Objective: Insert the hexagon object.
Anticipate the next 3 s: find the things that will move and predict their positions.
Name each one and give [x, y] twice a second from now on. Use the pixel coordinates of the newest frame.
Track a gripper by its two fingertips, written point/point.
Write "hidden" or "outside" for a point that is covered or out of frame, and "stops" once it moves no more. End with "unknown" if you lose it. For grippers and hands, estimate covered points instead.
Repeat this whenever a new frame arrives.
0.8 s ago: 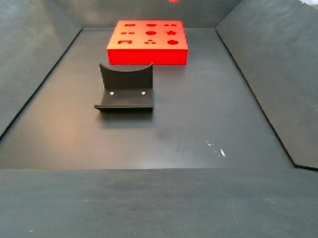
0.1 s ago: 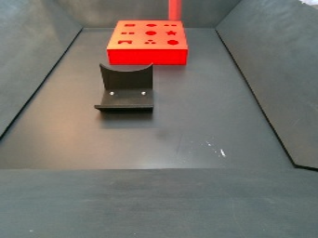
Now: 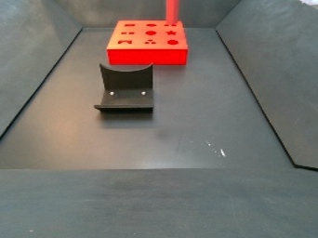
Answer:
red hexagonal peg: [172, 11] [169, 14] [168, 19] [171, 21] [172, 21] [171, 22] [169, 25]
robot gripper: outside outside outside outside outside [166, 8]/[180, 8] [162, 18]/[177, 19]

